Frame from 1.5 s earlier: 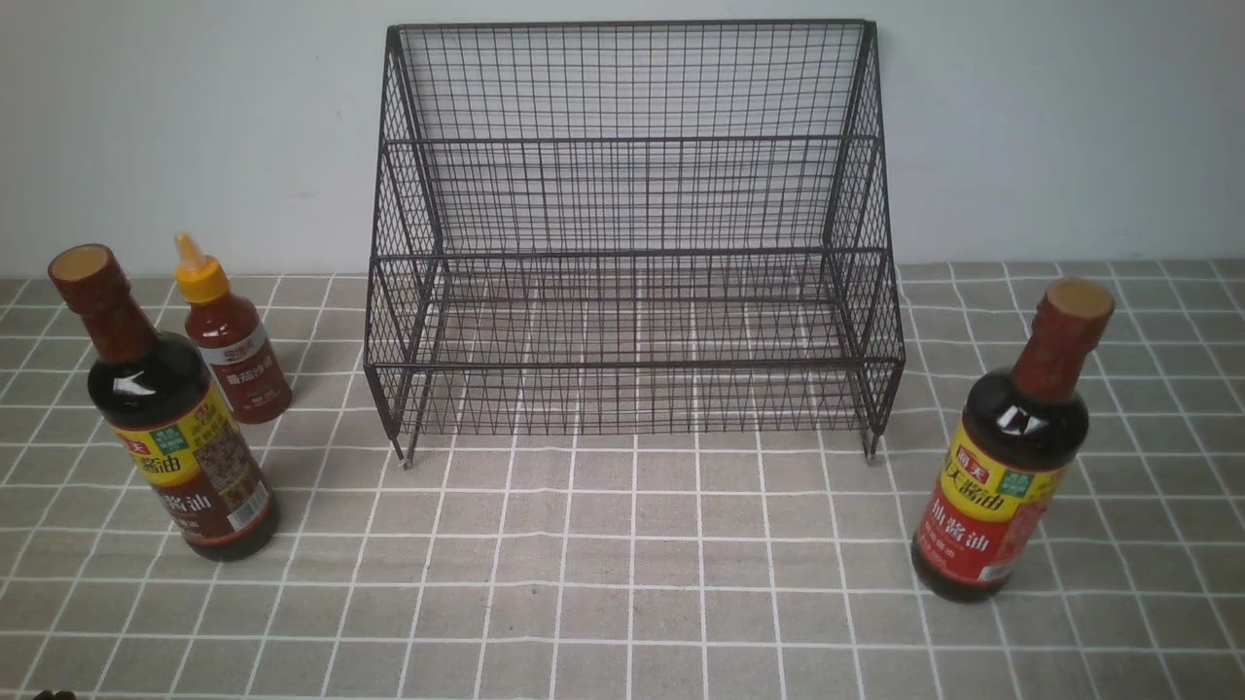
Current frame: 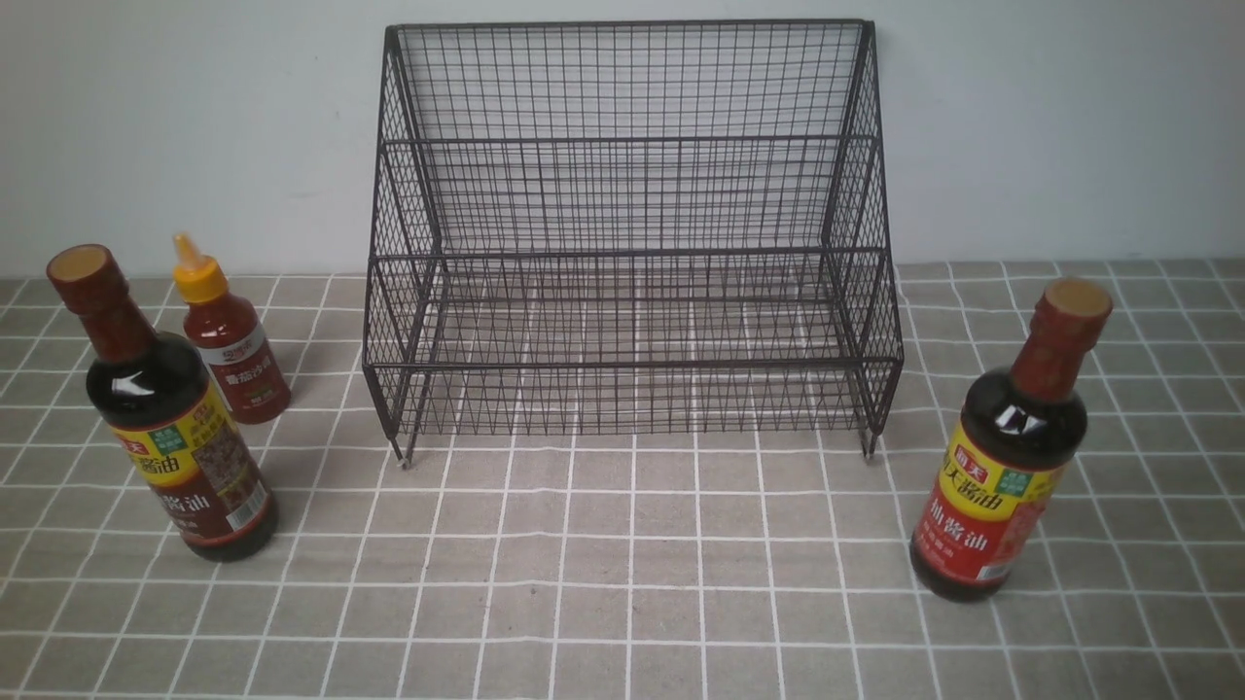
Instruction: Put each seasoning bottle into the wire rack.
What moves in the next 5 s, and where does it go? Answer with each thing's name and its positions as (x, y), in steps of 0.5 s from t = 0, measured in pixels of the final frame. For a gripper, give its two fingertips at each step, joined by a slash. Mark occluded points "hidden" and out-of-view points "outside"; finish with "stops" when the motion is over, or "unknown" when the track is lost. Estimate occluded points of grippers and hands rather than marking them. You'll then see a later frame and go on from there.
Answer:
soy sauce bottle with brown label: (171, 414) (171, 414) (171, 414) (175, 416) (109, 272) (327, 97) (436, 87) (455, 131) (476, 186) (484, 206) (486, 208)
left gripper: outside outside (171, 268)/(228, 321) (156, 284)/(220, 338) (78, 93)/(138, 165) (311, 0)/(360, 10) (432, 0)/(482, 35) (468, 21)/(519, 46) (503, 65)/(551, 98) (517, 93)/(556, 138) (435, 16)/(487, 23)

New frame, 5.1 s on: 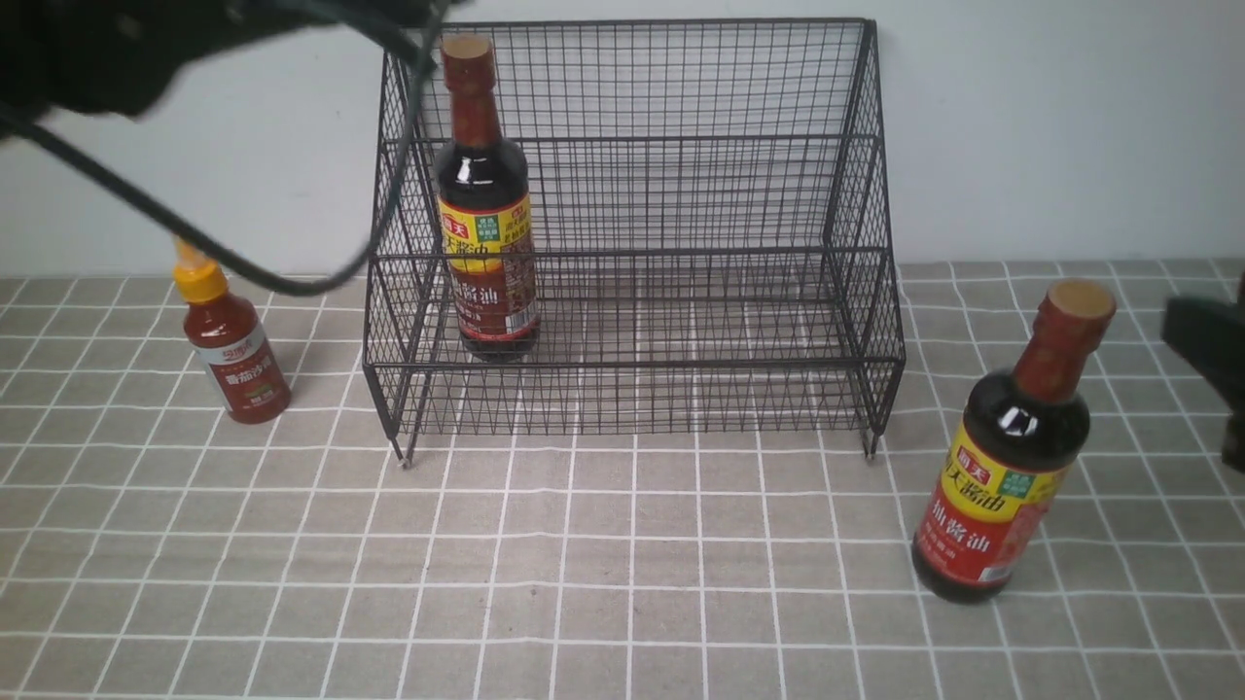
soy sauce bottle with red label: (1008, 451) (1025, 420) (1043, 389) (939, 167) (842, 128) (799, 179) (784, 203) stops
left gripper: (418, 0)/(473, 0) (322, 77)/(375, 110) (225, 154)/(276, 221) (206, 169)/(257, 243) (206, 172)/(257, 246) (205, 173)/(255, 250) (204, 179)/(254, 255) (203, 189)/(254, 262) (202, 198)/(253, 268) (166, 258)/(224, 324) (89, 240)/(156, 302)
right gripper: (1169, 319)/(1231, 437) (1097, 309)/(1140, 405) (1024, 299)/(1049, 372) (910, 59)/(931, 95) (804, 3)/(824, 44) (766, 73)/(789, 116) outside outside outside outside outside

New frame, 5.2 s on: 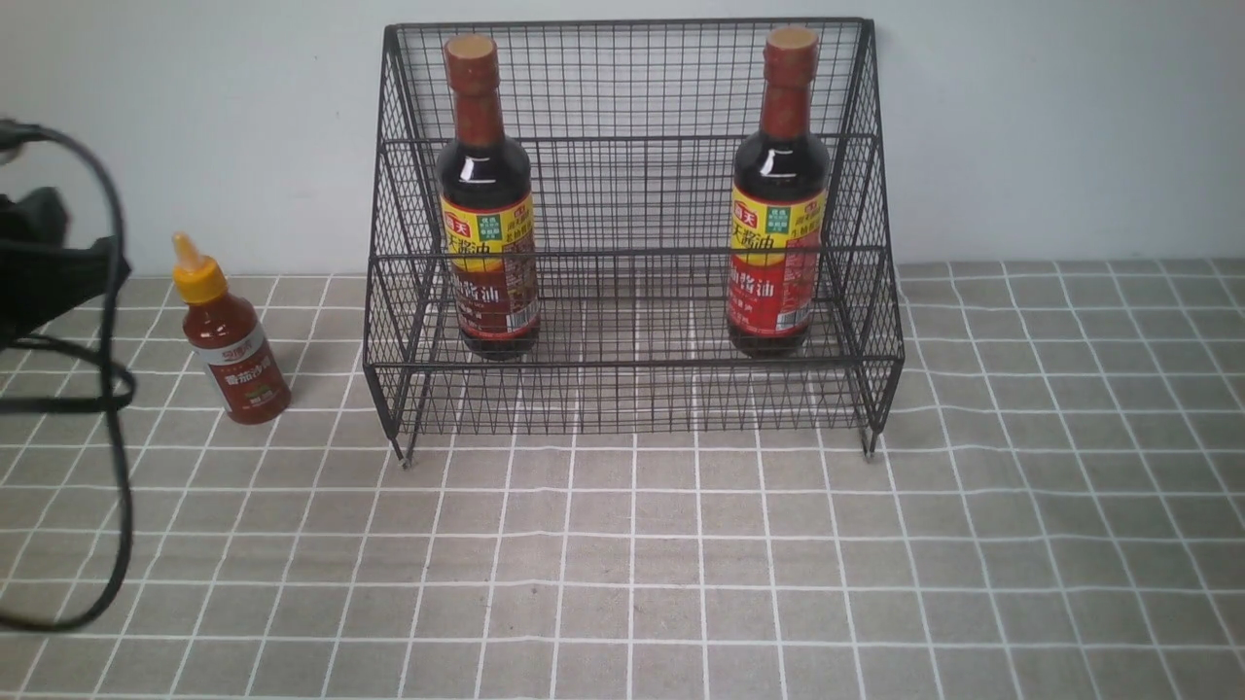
small red sauce bottle with yellow cap: (231, 340) (231, 340) (231, 340) (231, 340) (261, 225) (351, 185) (468, 264) (479, 323) (473, 336) stops
left gripper: (54, 202)/(124, 262) (108, 222)/(169, 276) (162, 241)/(213, 290) (216, 261)/(257, 303) (239, 127)/(273, 193) (337, 80)/(356, 156) (475, 173)/(479, 241) (486, 241)/(490, 305) (449, 217)/(461, 283) (356, 87)/(391, 171) outside

